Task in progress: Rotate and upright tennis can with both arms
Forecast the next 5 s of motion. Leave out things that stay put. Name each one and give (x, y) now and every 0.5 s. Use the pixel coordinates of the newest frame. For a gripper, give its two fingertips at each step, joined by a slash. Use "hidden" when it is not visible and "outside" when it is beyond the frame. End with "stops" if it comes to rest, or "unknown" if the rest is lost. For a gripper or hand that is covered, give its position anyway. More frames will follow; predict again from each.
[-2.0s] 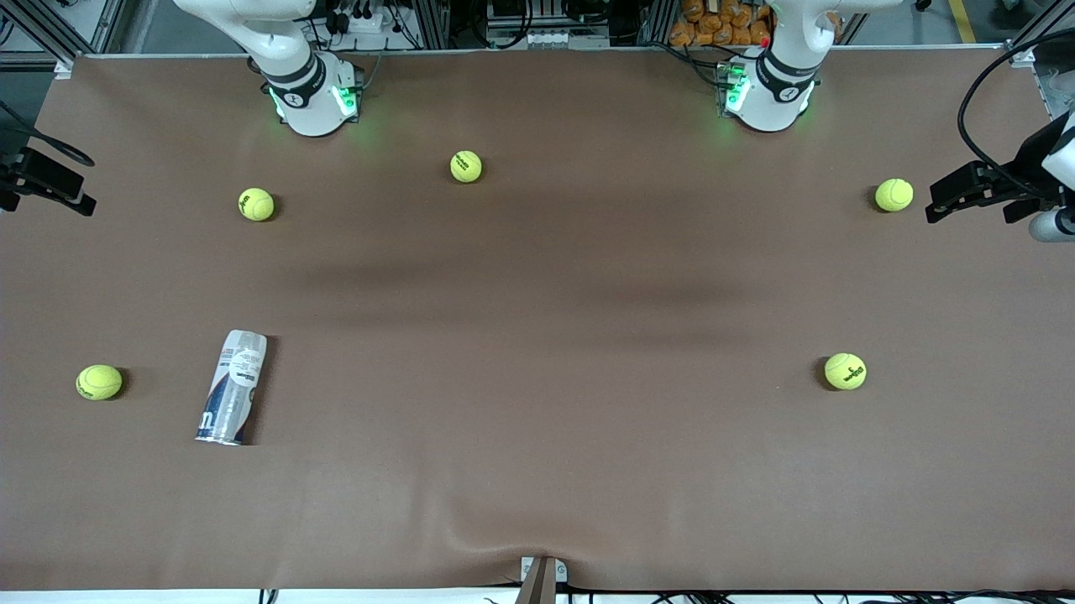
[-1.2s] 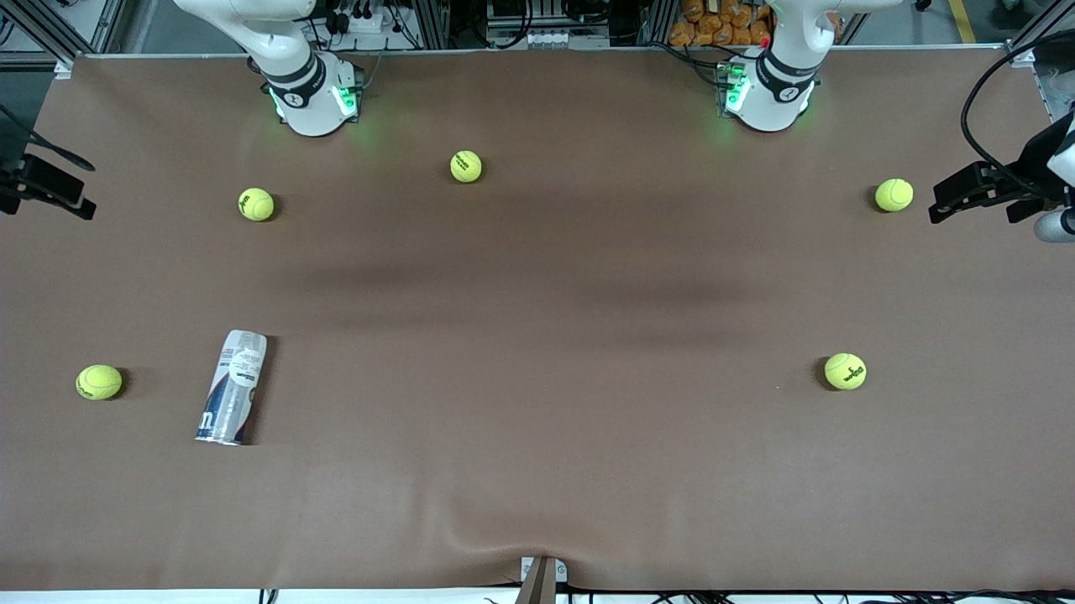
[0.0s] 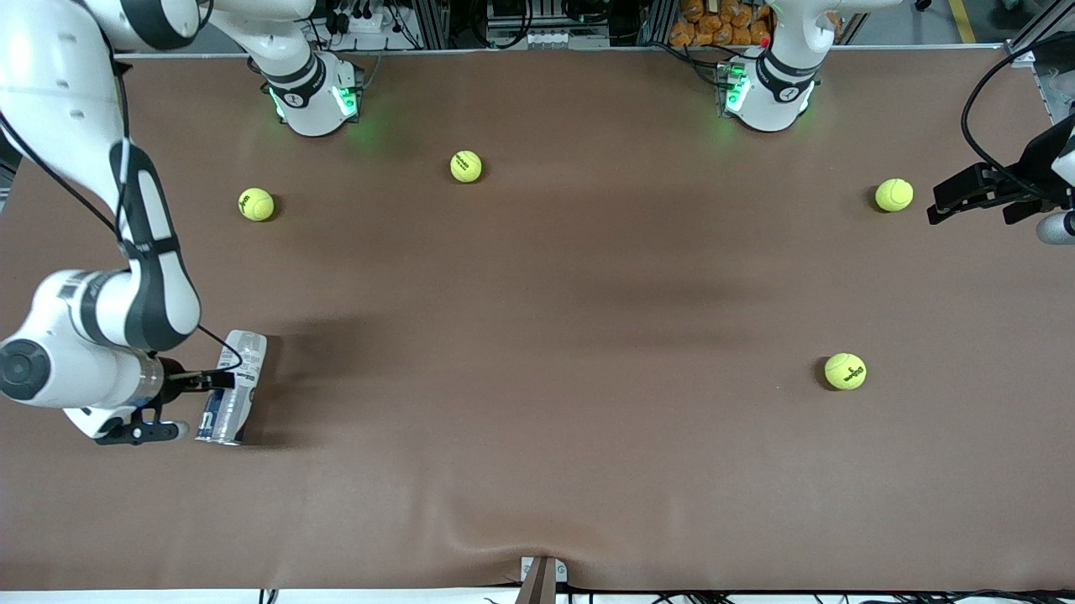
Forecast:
white and blue tennis can: (232, 388) (232, 384) (232, 383) (281, 384) (338, 387) (396, 389) (449, 366) (502, 337) (512, 329) stops
robot's left gripper: (933, 219)/(1003, 218) (932, 220)/(1002, 218) (937, 220)/(1006, 218) (936, 220)/(1006, 219) (933, 223)/(1003, 222) (933, 223)/(1002, 222) (932, 224)/(1001, 223) (922, 228)/(988, 232) (914, 232)/(978, 237) (847, 244)/(894, 256) (759, 271)/(781, 282)
robot's right gripper: (181, 386)/(228, 382) (201, 391)/(245, 387) (205, 389)/(249, 385) (211, 384)/(253, 380) (230, 396)/(265, 383) (358, 404)/(379, 368) (481, 369)/(483, 330) (520, 347)/(513, 312) (520, 357)/(514, 317) (488, 338)/(498, 292) (347, 382)/(386, 338)

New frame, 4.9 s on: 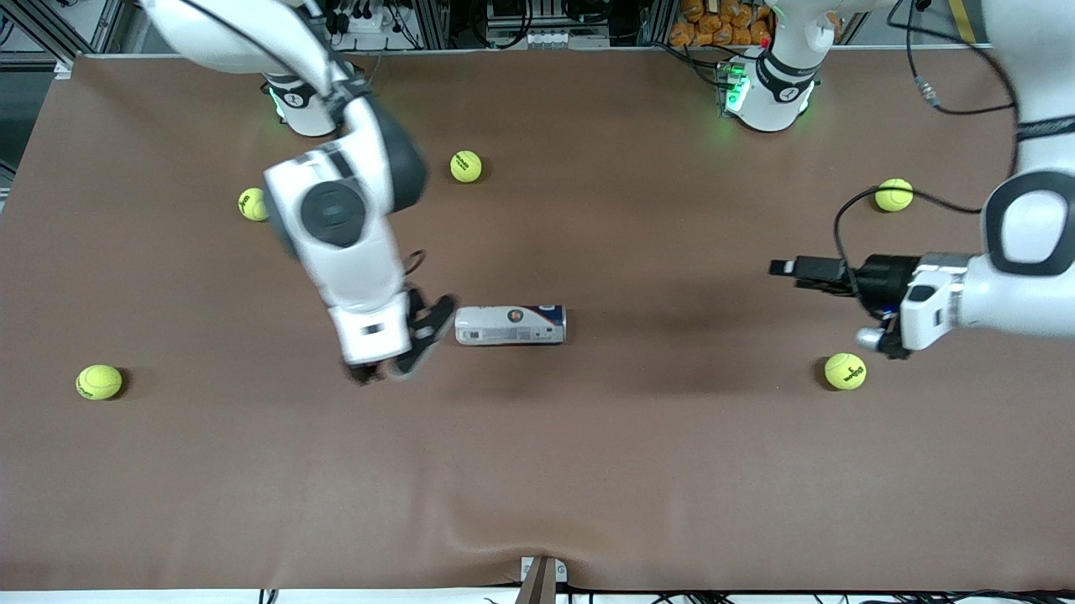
white and blue tennis can: (511, 325) (511, 318) (511, 311) (511, 307) (511, 308) (511, 310) (511, 311) (511, 313) (509, 314) (500, 309) (509, 300)
robot's left gripper: (773, 268)/(798, 279) (718, 272)/(735, 283) (666, 270)/(679, 282) (633, 281)/(643, 294) (585, 310)/(597, 320) (571, 316)/(583, 324) (561, 309)/(572, 316) (550, 306)/(560, 311) (544, 309)/(547, 310) (539, 310)/(539, 310) (540, 301)/(541, 301)
robot's right gripper: (378, 374)/(412, 329) (222, 360)/(276, 324) (94, 284)/(161, 268) (54, 227)/(118, 226) (58, 212)/(122, 215) (58, 210)/(123, 212) (60, 208)/(126, 211) (52, 197)/(118, 201) stops

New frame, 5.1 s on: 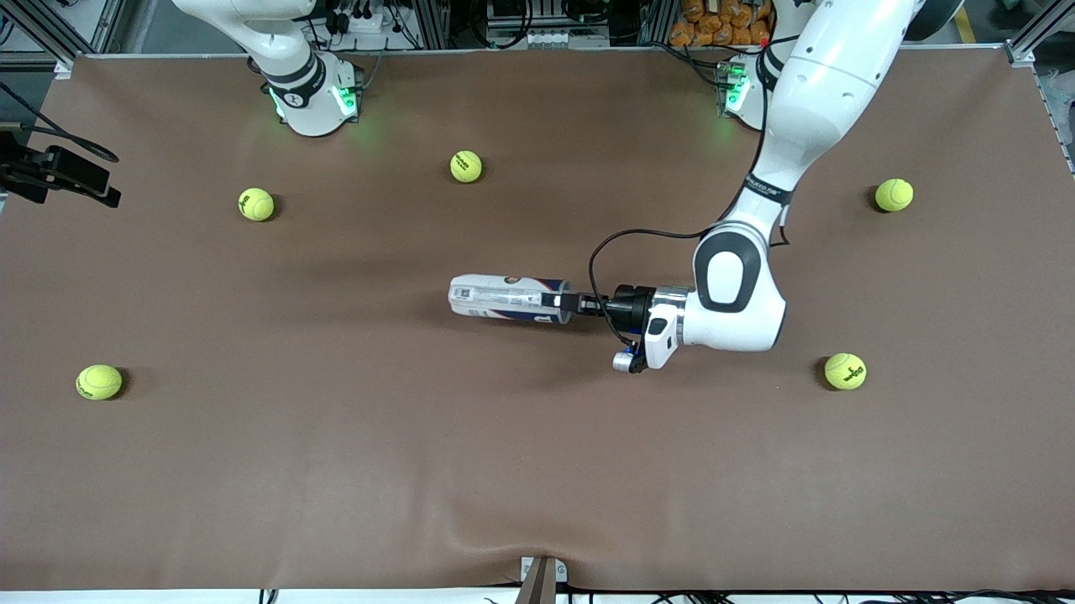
white and blue tennis can: (511, 299) (545, 303) (564, 292) (561, 279) (558, 267) stops
robot's left gripper: (542, 300)/(543, 300) (562, 303)/(563, 303) (563, 285)/(566, 285) (551, 270)/(554, 269) (542, 256)/(544, 255) (541, 257)/(543, 256) (536, 259)/(547, 256) (525, 261)/(551, 254) (517, 256)/(560, 244) (533, 266)/(584, 249) (587, 290)/(641, 273)

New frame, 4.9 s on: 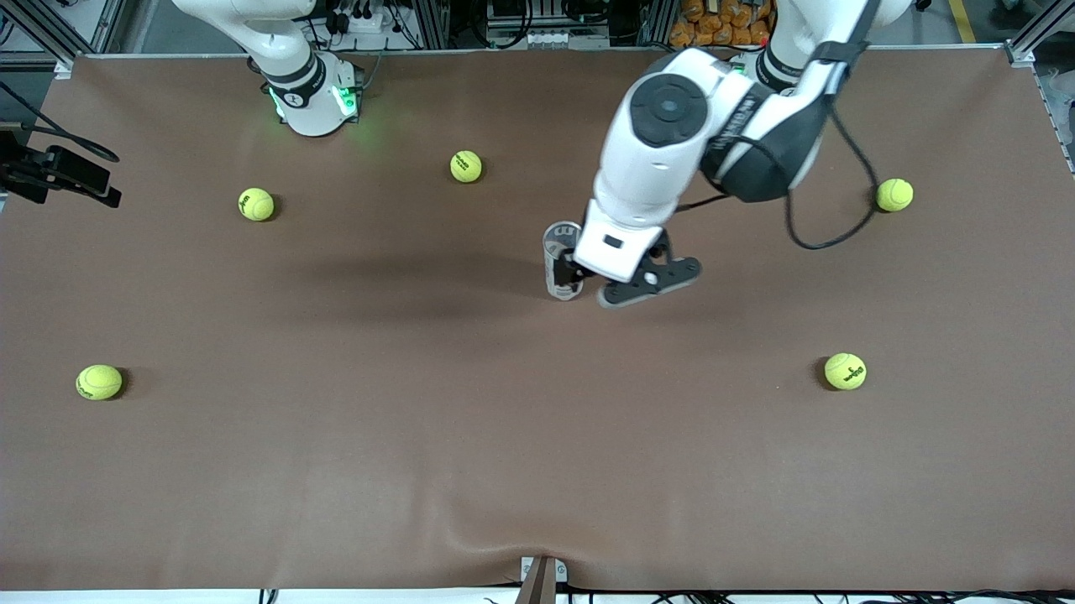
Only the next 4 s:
robot's left gripper: (576, 287)/(630, 270) (636, 308)/(691, 291) (716, 320)/(772, 306) (800, 291)/(863, 280) (839, 199)/(909, 187) (921, 222)/(994, 215) (941, 224)/(1013, 217) stops

